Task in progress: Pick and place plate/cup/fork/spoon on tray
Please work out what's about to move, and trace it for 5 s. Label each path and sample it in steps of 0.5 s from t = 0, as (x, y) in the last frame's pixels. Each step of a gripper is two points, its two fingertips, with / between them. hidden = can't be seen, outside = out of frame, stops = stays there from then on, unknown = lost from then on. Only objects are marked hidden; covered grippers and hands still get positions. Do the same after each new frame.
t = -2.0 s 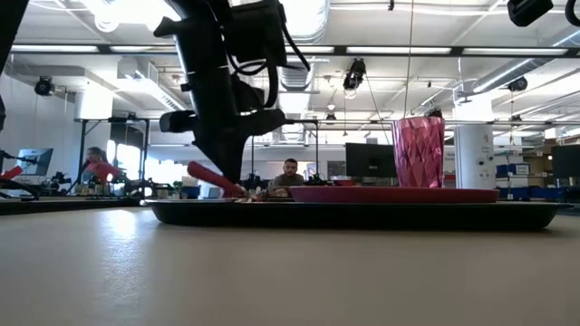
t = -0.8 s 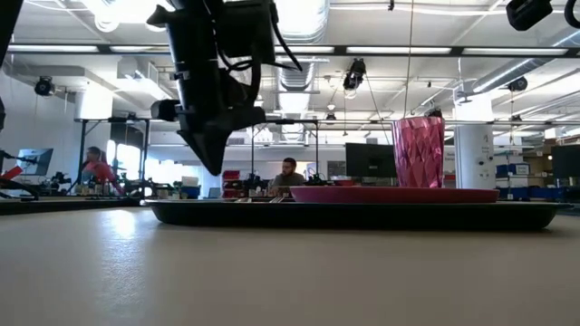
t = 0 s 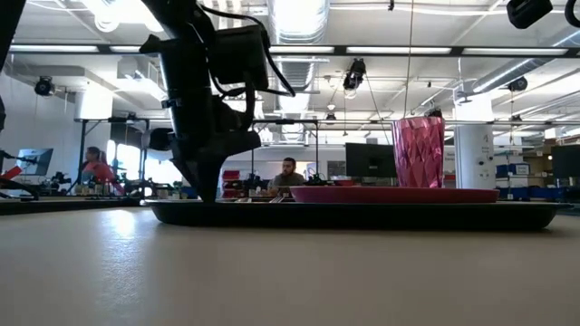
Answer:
left gripper: (210, 206)/(207, 203) (226, 206)/(222, 203) (211, 207)/(208, 204) (231, 207)/(227, 204) (237, 207)/(233, 203) (252, 196)/(249, 193) (270, 147)/(267, 144) (245, 70)/(241, 68) (232, 41)/(228, 39) stops
right gripper: outside outside outside outside outside outside outside (517, 91)/(510, 87) (520, 128)/(513, 124) (522, 178)/(514, 174) (512, 182)/(504, 177)

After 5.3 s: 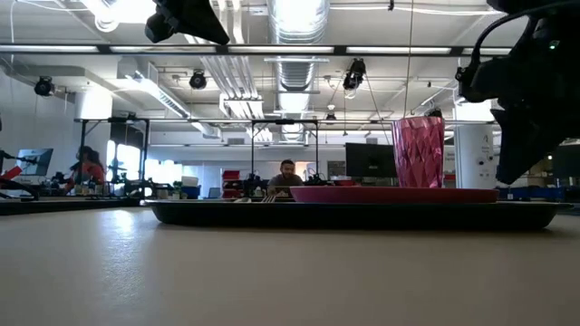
metal fork: (268, 201) (268, 201) (268, 201) (268, 201) (268, 201) (268, 201) (266, 201) (261, 201) stops
red plate: (394, 196) (389, 196) (378, 196) (366, 196) (364, 196) (364, 196) (362, 196) (351, 196) (348, 196) stops
pink faceted cup: (419, 161) (419, 161) (419, 161) (419, 161) (419, 161) (419, 161) (417, 161) (407, 163) (400, 164) stops
dark tray: (356, 215) (356, 215) (356, 215) (356, 215) (356, 215) (356, 215) (353, 215) (339, 214) (334, 213) (331, 213) (329, 213)
right gripper: (506, 185)/(498, 179) (504, 199)/(495, 194) (489, 204)/(481, 200) (484, 194)/(476, 190) (521, 191)/(512, 187) (576, 206)/(564, 200) (561, 209)/(553, 206) (537, 207)/(530, 204) (545, 211)/(535, 207) (505, 180)/(496, 176) (493, 192)/(485, 188)

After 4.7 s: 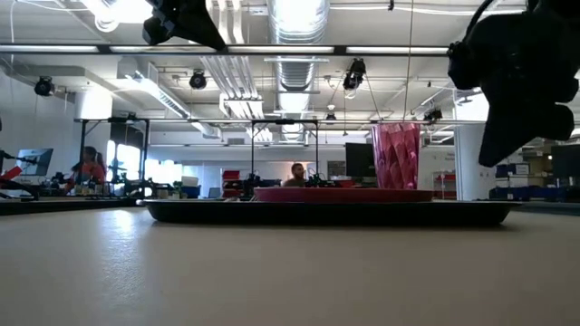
red-handled spoon: (235, 203) (235, 203) (249, 203) (251, 203) (253, 203) (253, 203) (243, 203) (219, 203) (204, 204) (199, 204) (197, 204)
metal fork: (256, 201) (256, 201) (273, 201) (274, 201) (275, 201) (275, 201) (267, 201) (246, 202) (232, 202) (227, 202) (225, 202)
red plate: (343, 196) (343, 196) (381, 196) (386, 196) (390, 196) (390, 196) (379, 196) (352, 196) (336, 196) (332, 196) (331, 196)
pink faceted cup: (396, 165) (396, 165) (419, 163) (422, 162) (423, 162) (423, 162) (416, 162) (398, 161) (387, 161) (383, 161) (382, 161)
dark tray: (329, 213) (329, 213) (370, 215) (375, 215) (379, 216) (379, 216) (366, 216) (334, 216) (313, 216) (308, 216) (306, 216)
left gripper: (226, 50)/(222, 48) (226, 49)/(222, 47) (227, 45)/(224, 43) (216, 101)/(213, 99) (219, 156)/(215, 154) (226, 195)/(216, 189) (204, 204)/(190, 196) (180, 208)/(171, 202) (165, 210)/(158, 206) (159, 210)/(154, 206) (161, 183)/(156, 179)
right gripper: (488, 168)/(480, 164) (497, 208)/(488, 205) (562, 212)/(550, 207) (481, 100)/(473, 96) (432, 34)/(427, 29) outside outside outside outside outside outside

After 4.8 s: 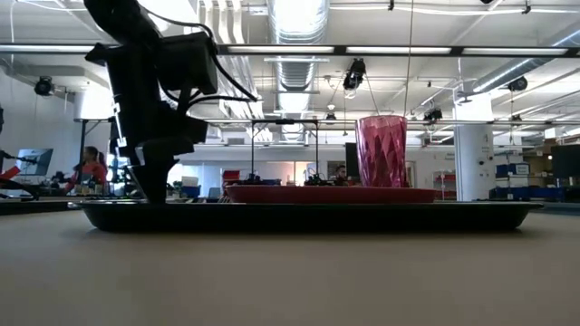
left gripper: (159, 209)/(154, 206) (163, 143)/(158, 140) (166, 76)/(162, 74) (169, 36)/(165, 34) outside outside outside outside outside outside outside

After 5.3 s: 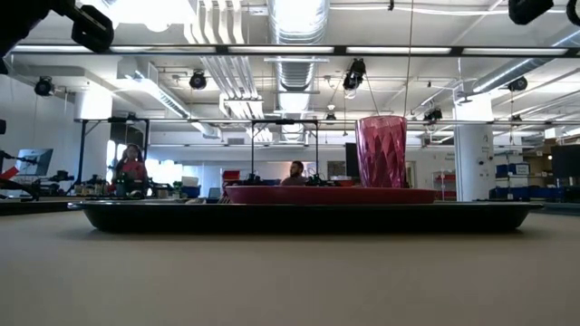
left gripper: outside outside outside outside (74, 49)/(53, 51) (65, 62)/(39, 60) (60, 54)/(37, 53) (71, 66)/(48, 65) (129, 56)/(105, 50) (132, 61)/(112, 56) (135, 65)/(120, 62)
right gripper: outside outside outside outside outside outside outside (553, 35)/(546, 10) (543, 44)/(539, 18) (517, 48)/(517, 33) (491, 53)/(494, 49)

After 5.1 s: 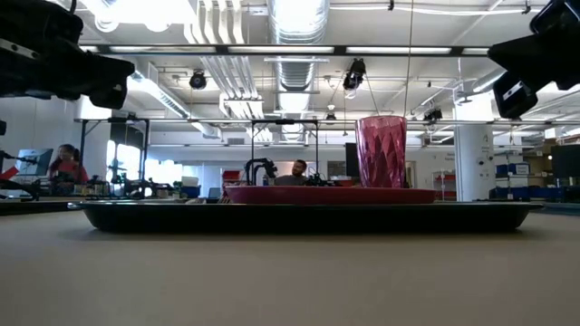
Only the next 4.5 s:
left gripper: (135, 66)/(121, 62) (134, 63)/(120, 61) (134, 65)/(120, 62) (136, 73)/(123, 70) (145, 85)/(138, 83) (148, 93)/(143, 91) stops
right gripper: (488, 53)/(491, 51) (466, 70)/(469, 67) (470, 71)/(473, 69) (472, 70)/(475, 67) (460, 86)/(464, 83) (454, 93)/(458, 90) stops

